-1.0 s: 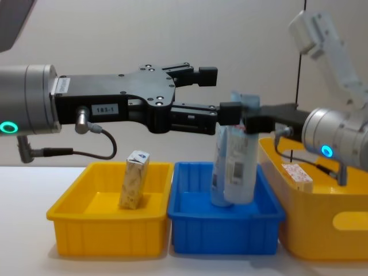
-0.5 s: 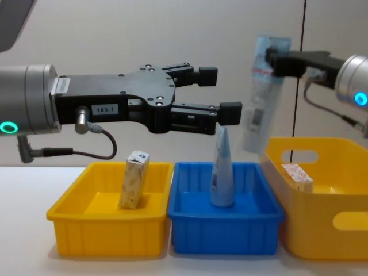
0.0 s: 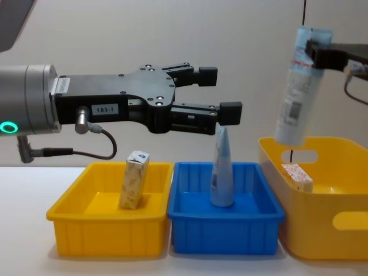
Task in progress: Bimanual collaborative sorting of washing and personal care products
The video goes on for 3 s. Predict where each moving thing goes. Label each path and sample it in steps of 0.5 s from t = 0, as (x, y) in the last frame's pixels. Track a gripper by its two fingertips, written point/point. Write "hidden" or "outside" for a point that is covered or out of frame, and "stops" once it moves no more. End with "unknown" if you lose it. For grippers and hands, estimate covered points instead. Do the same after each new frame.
white and light blue tube with red stripe: (302, 87) (313, 126) hidden hidden (339, 222) stops
right gripper: (315, 58)/(308, 48) (322, 97)/(315, 88) (322, 119)/(326, 110) (319, 128)/(342, 121) (312, 102)/(352, 93) (305, 63)/(346, 56) (296, 86)/(334, 79)

